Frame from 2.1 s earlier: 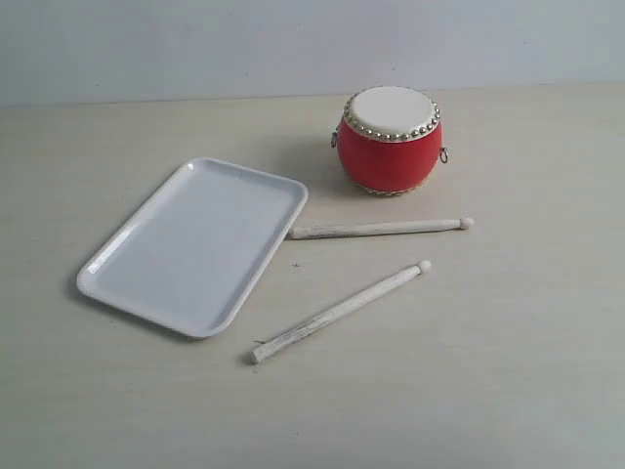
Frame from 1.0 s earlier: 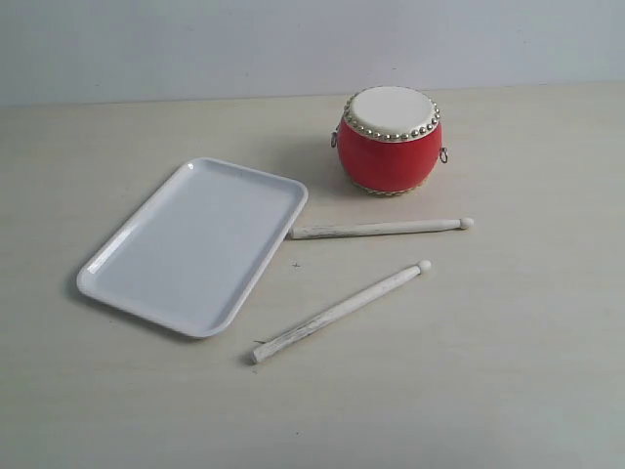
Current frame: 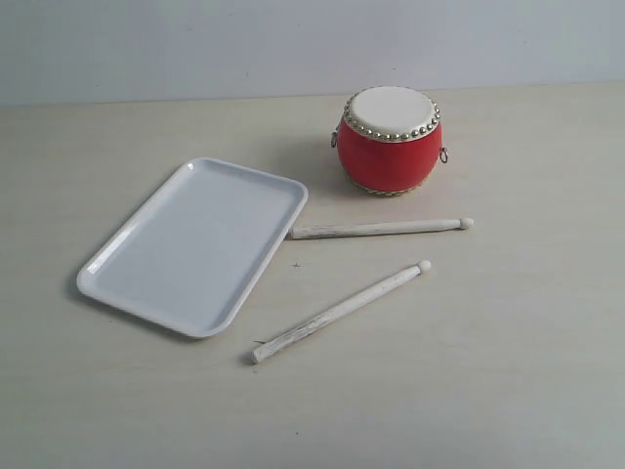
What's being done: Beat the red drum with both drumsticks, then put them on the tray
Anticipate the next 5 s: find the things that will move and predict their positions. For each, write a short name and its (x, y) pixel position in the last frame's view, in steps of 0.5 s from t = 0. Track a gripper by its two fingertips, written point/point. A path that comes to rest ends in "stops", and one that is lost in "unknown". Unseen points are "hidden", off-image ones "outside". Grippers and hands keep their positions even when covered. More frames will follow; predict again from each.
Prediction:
robot's left gripper: outside outside outside (65, 139)/(65, 140) (261, 236)/(261, 236) (281, 249)/(282, 251) (291, 242)/(314, 276) (313, 194)/(328, 231) (335, 193)/(347, 228) (334, 194)/(346, 229) (319, 220)/(328, 256)

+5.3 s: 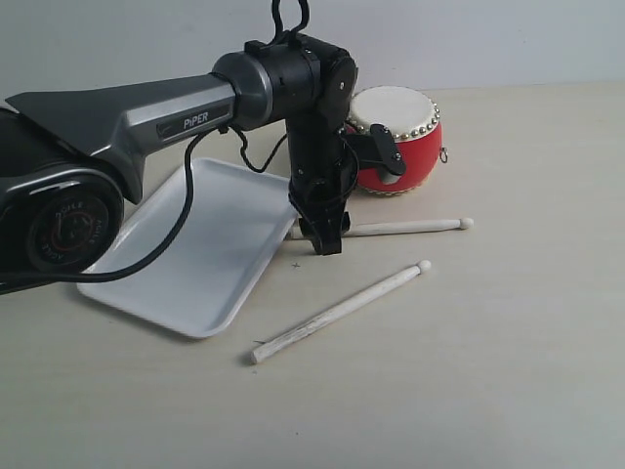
white wooden drumstick: (382, 230) (382, 230) (381, 220) (456, 146) (480, 144) (411, 75) (385, 50) (362, 24) (367, 24) (410, 41) (408, 39)
robot's left gripper: (318, 221)/(326, 255) (319, 229)/(324, 251) (321, 227)/(325, 239) (392, 165)/(399, 176) (403, 207)/(410, 219) (381, 131)/(385, 138) (366, 116)/(370, 123) (357, 88)/(361, 94) (369, 96)/(373, 101) (405, 112)/(409, 118) (405, 110)/(409, 116)
robot's right gripper: outside outside outside outside outside outside (414, 77)/(419, 76) (379, 75)/(400, 65) (377, 50)/(400, 36) (353, 61)/(374, 47) (363, 43)/(369, 42)

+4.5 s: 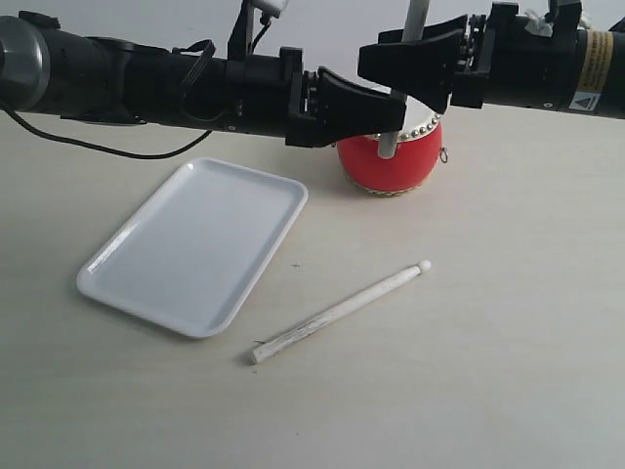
white wooden drumstick: (410, 41) (408, 39) (448, 30) (487, 21) (526, 12) (523, 28) stops
robot's left gripper: (405, 112)/(409, 118) (405, 110)/(409, 116) (393, 108)/(409, 133) (338, 154)/(366, 187) (313, 193)/(343, 249) (310, 237)/(333, 299) (316, 259)/(346, 316) (313, 301)/(347, 346) (295, 314)/(333, 357) (293, 326)/(329, 368) (301, 337)/(312, 350)
robot's right gripper: (353, 61)/(374, 47) (363, 43)/(369, 42) (371, 35)/(376, 35) outside (477, 4)/(483, 6) (473, 24)/(479, 26) (472, 34)/(477, 36) (473, 26)/(479, 27) stops

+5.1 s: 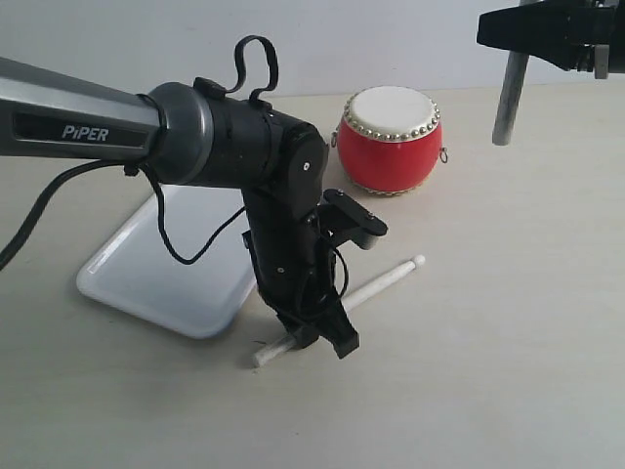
white wooden drumstick: (522, 31) (545, 57) (528, 10) hidden hidden (566, 64) (504, 107) (498, 164) (490, 141) (483, 117) (489, 62)
white wooden drumstick: (339, 309) (346, 210) (279, 104) (281, 106) (277, 117) (287, 117) (294, 136) (296, 131) (303, 124) (310, 117) (307, 112)
robot's left gripper: (301, 337)/(312, 350) (300, 244)/(312, 257) (243, 145)/(256, 154) (243, 145)/(256, 154) (238, 155)/(250, 164) (246, 149)/(257, 159) (251, 165)/(261, 174) (254, 160)/(264, 170) (269, 138)/(279, 146) (276, 147)/(286, 154) (269, 141)/(280, 148)
robot's right gripper: (472, 30)/(478, 30) (499, 69)/(508, 72) outside outside outside (561, 117)/(574, 112) (492, 149)/(502, 143) (491, 202)/(501, 197) (475, 140)/(487, 137) (471, 159)/(482, 156) (470, 99)/(481, 96)

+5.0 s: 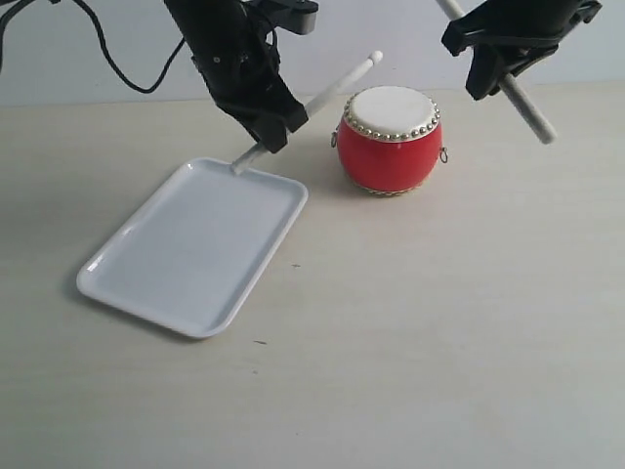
white wooden drumstick: (489, 62) (465, 176) (497, 70) (491, 93) (462, 169) (505, 51) (489, 76) (453, 178) (470, 104) (476, 81) (452, 149)
white wooden drumstick: (307, 112) (291, 54) (310, 160) (303, 112) (290, 44) (325, 172) (325, 106) (315, 49) (323, 116) (325, 125) (315, 61)
robot's left gripper: (269, 141)/(280, 148) (261, 81)/(272, 88) (275, 189)/(284, 196) (272, 109)/(283, 116) (267, 73)/(279, 79) (294, 208)/(304, 215) (290, 151)/(302, 159) (284, 71)/(297, 79) (290, 146)/(302, 154) (287, 220)/(297, 228) (289, 92)/(302, 99)
robot's right gripper: (470, 99)/(481, 96) (455, 212)/(466, 210) (473, 113)/(485, 110) (451, 156)/(462, 154) (444, 203)/(454, 202) (469, 84)/(481, 82) (457, 116)/(469, 114) (427, 236)/(437, 235) (436, 149)/(447, 149) (459, 60)/(472, 59) (427, 191)/(437, 190)

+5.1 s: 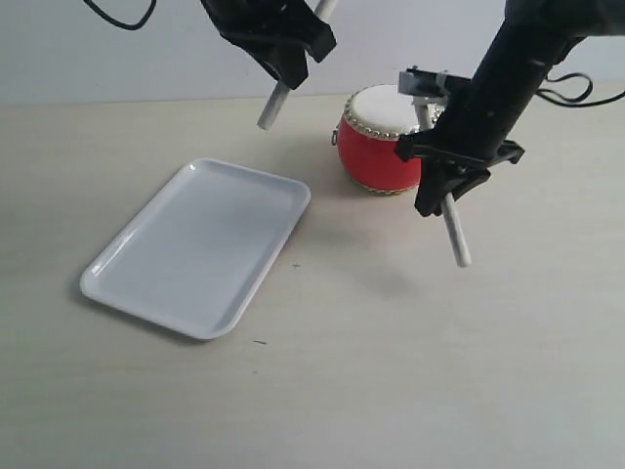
white wooden drumstick: (441, 179) (436, 184) (465, 115) (493, 47) (444, 70) (409, 79) (408, 74) (408, 73) (408, 73) (407, 75) (400, 81)
white wooden drumstick: (311, 36) (311, 39) (314, 52) (317, 64) (247, 102) (201, 167) (183, 206) (185, 217) stops
robot's left gripper: (288, 76)/(301, 83) (289, 79)/(302, 87) (289, 231)/(299, 238) (290, 114)/(302, 121) (228, 140)/(241, 147) (177, 219)/(190, 224) (156, 238)/(169, 244) (158, 243)/(171, 249) (143, 238)/(183, 256) (146, 205)/(188, 224) (178, 179)/(179, 179)
robot's right gripper: (421, 212)/(431, 212) (415, 220)/(425, 220) (465, 82)/(477, 80) (453, 74)/(466, 73) (402, 102)/(414, 101) (372, 109)/(384, 107) (370, 103)/(382, 101) (370, 103)/(382, 101) (370, 103)/(382, 101) (371, 103)/(383, 101) (356, 126)/(368, 126)

